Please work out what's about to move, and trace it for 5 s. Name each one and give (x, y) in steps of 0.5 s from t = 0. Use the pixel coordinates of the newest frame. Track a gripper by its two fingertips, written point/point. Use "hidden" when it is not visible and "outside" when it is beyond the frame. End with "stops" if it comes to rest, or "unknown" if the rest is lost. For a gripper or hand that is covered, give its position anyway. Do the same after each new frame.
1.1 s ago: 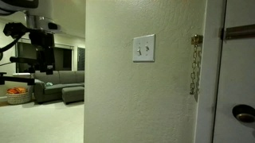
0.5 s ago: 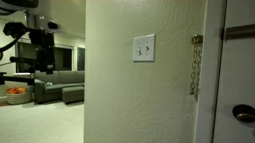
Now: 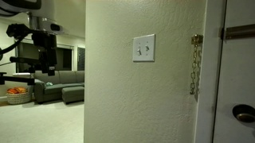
black two-finger gripper: (45, 73)/(51, 75) (60, 73)/(67, 75) (81, 69)/(89, 70) (97, 66)/(107, 66) (101, 66)/(112, 66) (106, 64)/(118, 62) (119, 58)/(129, 55) (134, 51)/(139, 49) (142, 43)/(145, 42) (144, 41)/(147, 40) (145, 43)/(147, 41)

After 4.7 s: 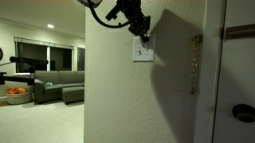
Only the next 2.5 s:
black two-finger gripper: (145, 42)/(147, 41) (145, 43)/(147, 42) (145, 45)/(147, 44) (145, 49)/(147, 48) (139, 54)/(142, 52) (132, 58)/(137, 57)

